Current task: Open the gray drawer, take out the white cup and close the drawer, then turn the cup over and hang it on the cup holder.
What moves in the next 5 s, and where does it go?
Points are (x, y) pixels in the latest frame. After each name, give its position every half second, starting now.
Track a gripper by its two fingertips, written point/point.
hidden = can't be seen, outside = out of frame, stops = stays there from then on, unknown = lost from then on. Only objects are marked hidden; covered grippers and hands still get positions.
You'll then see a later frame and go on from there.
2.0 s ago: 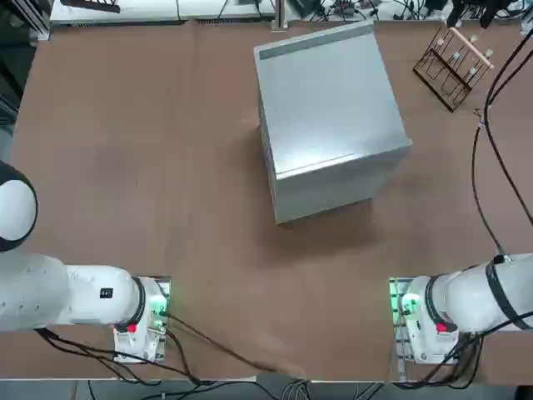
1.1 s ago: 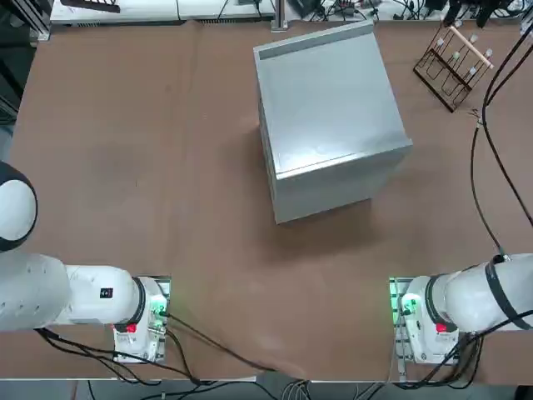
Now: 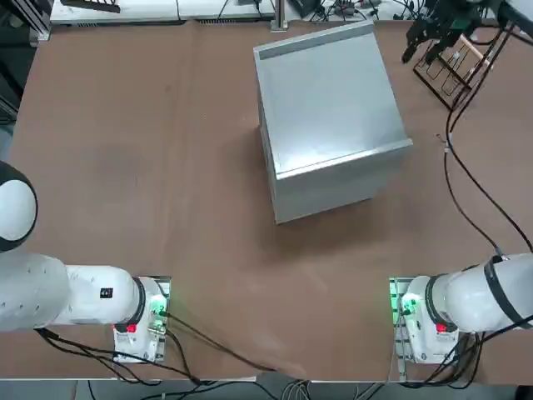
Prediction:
gray-fronted wooden drawer: hidden hidden hidden hidden hidden (369, 106) (401, 98) (414, 95) stops
white cup with black handle: hidden hidden hidden hidden hidden hidden (390, 85) (404, 82) stops
right gripper: (404, 61)/(427, 62) (393, 74)/(413, 76) (389, 81)/(405, 86) (389, 84)/(401, 92) (392, 84)/(400, 93) (401, 84)/(406, 92) (432, 78)/(437, 86) (449, 76)/(453, 82) (452, 73)/(456, 78) (447, 48)/(461, 56) (435, 28)/(458, 42)

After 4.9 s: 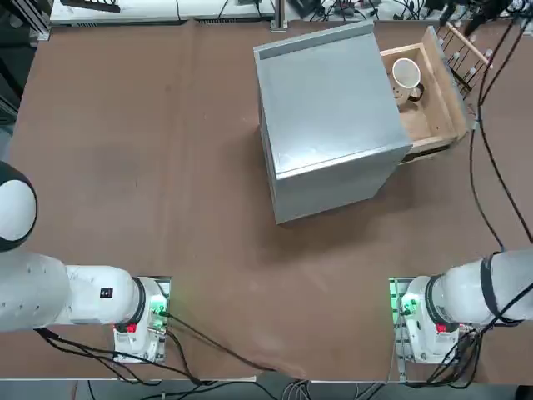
white cup with black handle: (406, 81) (406, 81) (406, 81) (406, 81) (406, 81) (421, 69) (442, 53) (463, 38) (466, 67) (470, 96) (470, 113)
right gripper: (441, 23)/(466, 36) (414, 42)/(434, 60) (399, 60)/(416, 81) (397, 69)/(408, 91) (396, 75)/(402, 96) (417, 64)/(422, 85) (446, 47)/(451, 67) (476, 30)/(480, 50) (475, 63)/(478, 80) (475, 96)/(476, 109) (474, 113)/(476, 127)

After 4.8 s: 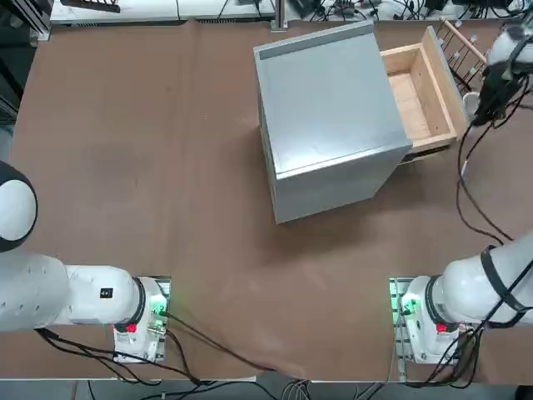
gray-fronted wooden drawer: (418, 94) (418, 94) (418, 94) (418, 94) (418, 94) (416, 95) (410, 96) (390, 101) (371, 105) hidden hidden
white cup with black handle: (471, 110) (468, 116) (464, 123) stops
right gripper: (475, 112)/(476, 124) (473, 113)/(476, 129) (471, 113)/(476, 135) (487, 78)/(505, 104) (470, 73)/(488, 93) (457, 72)/(470, 91) (445, 71)/(452, 90) (423, 74)/(428, 91) (401, 77)/(404, 92) (390, 77)/(394, 90) (407, 65)/(410, 78)

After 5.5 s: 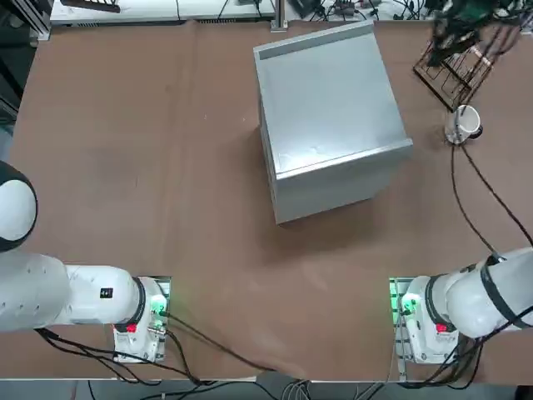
right gripper: (431, 52)/(434, 65) (486, 55)/(489, 65) outside (528, 110)/(527, 125) (522, 113)/(517, 129) (512, 115)/(508, 135) (500, 119)/(495, 140) (488, 123)/(483, 146) (482, 125)/(476, 145) (476, 127)/(470, 145) (473, 130)/(469, 141)

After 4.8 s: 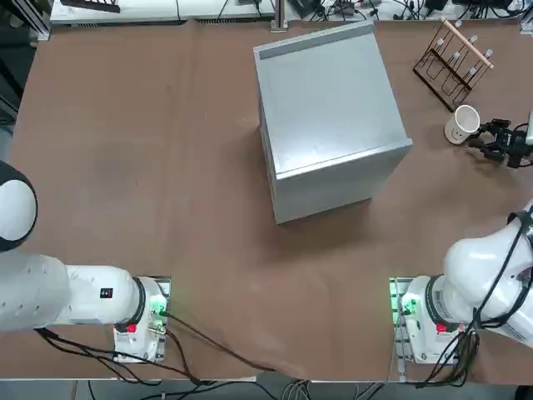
white cup with black handle: (463, 124) (461, 124) (466, 119) (493, 115) (520, 103) (526, 79) (524, 58) (518, 50) hidden hidden hidden
right gripper: (475, 129)/(469, 143) (472, 131)/(468, 139) (475, 127)/(473, 132) (506, 122)/(503, 127) (531, 122)/(530, 127) outside outside outside outside outside outside

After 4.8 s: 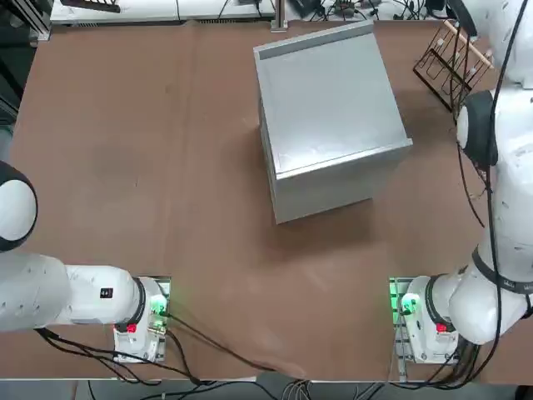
white cup with black handle: hidden hidden (516, 10) (504, 21) (495, 28) (487, 29) (481, 31) (478, 33) (476, 35) stops
right gripper: outside outside (505, 17)/(510, 21) (494, 23)/(499, 27) (489, 25)/(493, 29) (481, 26)/(484, 30) (474, 27)/(477, 31) (472, 29)/(475, 33) (469, 31)/(473, 35) (467, 31)/(471, 36) (463, 28)/(471, 36)

